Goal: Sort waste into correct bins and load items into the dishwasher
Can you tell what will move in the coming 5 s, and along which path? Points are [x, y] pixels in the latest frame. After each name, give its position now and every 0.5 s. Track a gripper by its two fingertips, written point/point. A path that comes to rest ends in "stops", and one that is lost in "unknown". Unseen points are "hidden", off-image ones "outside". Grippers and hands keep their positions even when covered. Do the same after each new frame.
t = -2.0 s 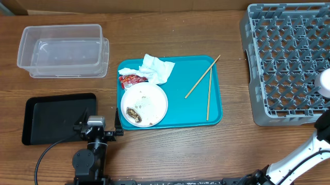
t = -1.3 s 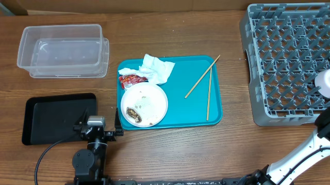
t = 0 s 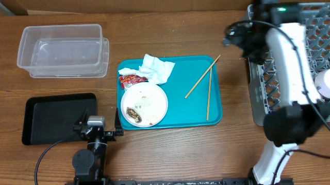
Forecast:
wooden chopstick: [203, 77] [203, 77] [203, 77] [203, 77] [203, 76] [223, 56] [268, 25] [283, 27] [270, 32] hidden hidden
robot's right gripper: [223, 47]/[246, 60] [208, 63]/[222, 70] [203, 66]/[213, 72] [200, 75]/[210, 81] [198, 78]/[204, 81] [216, 56]/[216, 56] [282, 23]/[282, 23] [278, 30]/[278, 30] [260, 39]/[272, 37] [242, 38]/[257, 48] [217, 64]/[233, 68]

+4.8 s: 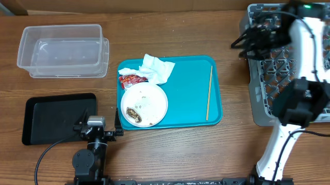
wooden chopstick: [209, 93] [209, 93] [209, 93] [207, 93] [226, 65] [266, 32] [275, 26] hidden hidden hidden hidden
robot's right gripper: [228, 51]/[237, 58] [207, 86]/[223, 86] [204, 91]/[218, 92] [207, 90]/[208, 90] [213, 72]/[213, 72] [273, 27]/[273, 27] [273, 23]/[275, 23] [254, 39]/[277, 40] [227, 34]/[243, 41] [173, 63]/[194, 61] [196, 62]/[225, 64]

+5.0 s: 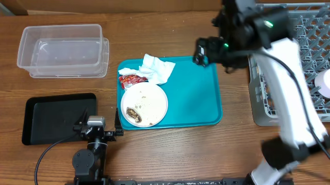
large crumpled white napkin: [156, 69] [156, 69] [156, 69] [156, 69] [156, 69] [156, 69] [156, 69] [156, 69] [158, 67] [161, 60] [143, 33]
robot's left gripper: [88, 108]/[117, 109] [88, 108]/[117, 109] [106, 105]/[130, 111] [118, 104]/[135, 120] [116, 69]/[138, 73] [151, 53]/[178, 58] [153, 55]/[177, 61] [163, 71]/[176, 75] [170, 76]/[170, 76] [175, 57]/[175, 57] [145, 19]/[145, 19]
robot's right gripper: [196, 62]/[225, 64] [255, 80]/[289, 91] [258, 62]/[289, 76] stops

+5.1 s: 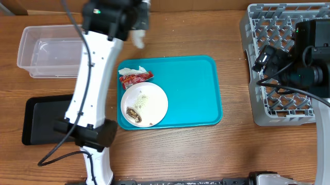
large crumpled white napkin: [138, 27] [78, 34] [73, 42] [69, 50] [67, 53] stops
red snack wrapper: [136, 80] [136, 80] [136, 80] [136, 80] [136, 80] [136, 80] [137, 80] [139, 72] [142, 60] [123, 27] [65, 55]
robot's left gripper: [131, 16]/[131, 16] [75, 18]/[75, 18] [62, 38]/[72, 31] [91, 28]/[101, 23] [127, 56]/[150, 60] [123, 68]/[140, 76] [127, 72]/[140, 81] [133, 78]/[133, 78] [140, 58]/[140, 58] [109, 30]/[109, 30] [54, 48]/[67, 25]

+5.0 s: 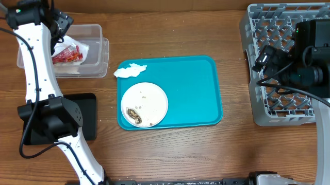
small crumpled white napkin: [130, 71] [130, 71] [130, 71] [130, 71] hidden hidden hidden [71, 55] stops
robot's left gripper: [54, 48]/[67, 25] [100, 39]/[117, 32] [124, 58]/[142, 62] [129, 68]/[139, 71] [127, 49]/[127, 49] [76, 25]/[77, 24] [52, 49]/[69, 31] [68, 34]/[90, 18] [109, 39]/[142, 36] [138, 81]/[166, 77] [162, 101]/[180, 99]

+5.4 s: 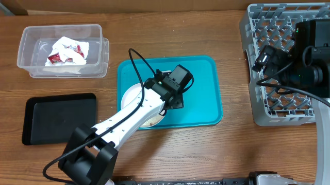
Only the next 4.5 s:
robot's left gripper: [158, 102]/[175, 100] [158, 104]/[175, 103] [159, 103]/[173, 103] [163, 104]/[173, 103] [163, 103]/[173, 103] [163, 101]/[172, 101] [163, 101]/[172, 101] [164, 102]/[170, 102] [166, 103]/[166, 103] [164, 102]/[164, 102]

